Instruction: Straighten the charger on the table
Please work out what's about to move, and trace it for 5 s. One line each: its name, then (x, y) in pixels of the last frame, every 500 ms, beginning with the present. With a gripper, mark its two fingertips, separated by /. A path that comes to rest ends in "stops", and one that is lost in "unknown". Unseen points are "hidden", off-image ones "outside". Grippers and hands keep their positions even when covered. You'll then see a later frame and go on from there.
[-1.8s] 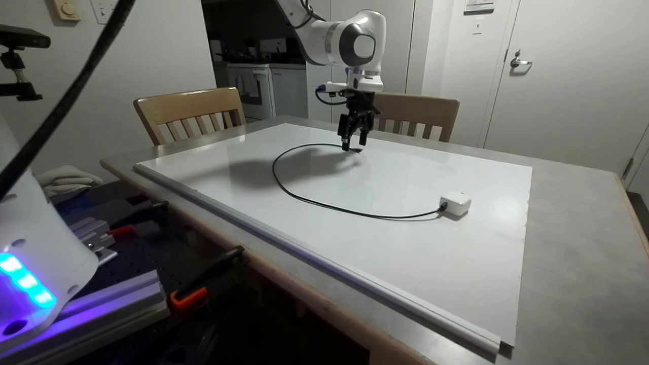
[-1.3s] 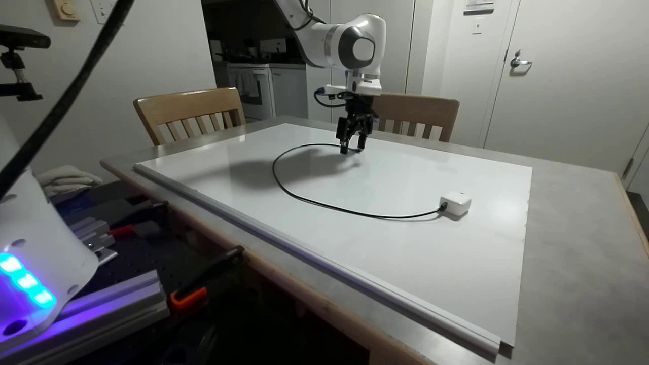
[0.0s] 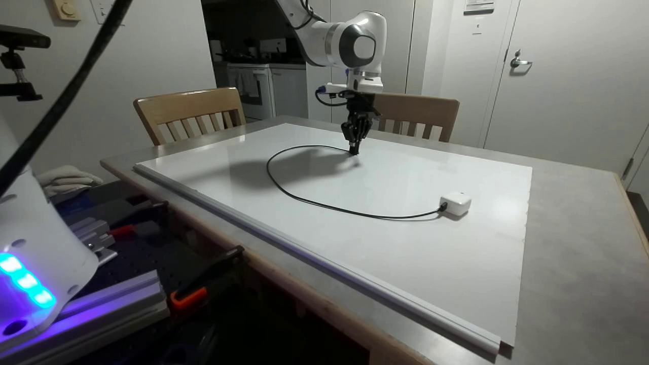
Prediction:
gripper: (354, 153)/(355, 153) (362, 146)/(363, 146) (346, 143)/(347, 142) (346, 143)/(346, 142) (345, 143)/(346, 142) (344, 138)/(344, 138) (344, 132)/(343, 131) (337, 132)/(336, 132) (331, 126)/(329, 125) (323, 123)/(322, 123) (321, 123)/(320, 123)

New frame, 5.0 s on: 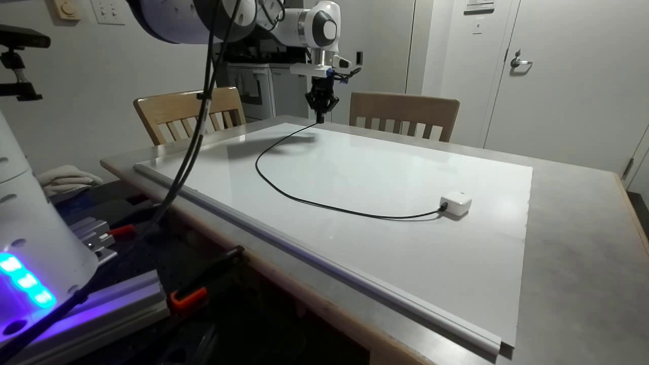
gripper: (321, 123)/(320, 123) (314, 122)/(313, 121) (306, 121)/(304, 120) (307, 120)/(305, 120) (305, 119)/(303, 118) (308, 116)/(306, 116) (307, 112)/(305, 112) (296, 110)/(295, 110) (294, 109)/(292, 109) (279, 109)/(277, 109) (270, 114)/(269, 114)

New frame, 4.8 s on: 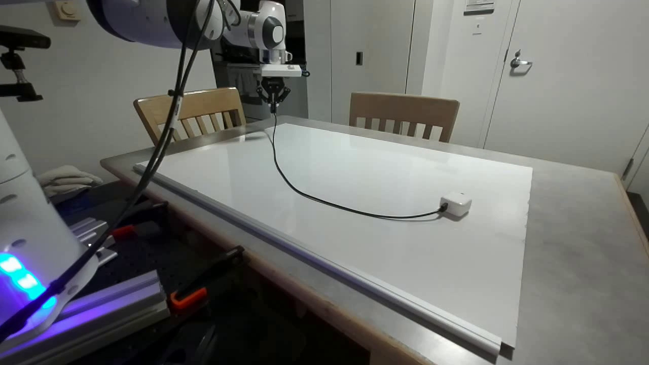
gripper: (275, 112)/(273, 112) (264, 114)/(263, 115) (255, 113)/(254, 113) (256, 114)/(254, 114) (244, 115)/(242, 115) (237, 119)/(236, 120) (233, 123)/(232, 123) (231, 123)/(230, 124) (226, 123)/(226, 123) (226, 122)/(222, 123) (234, 115)/(223, 117)

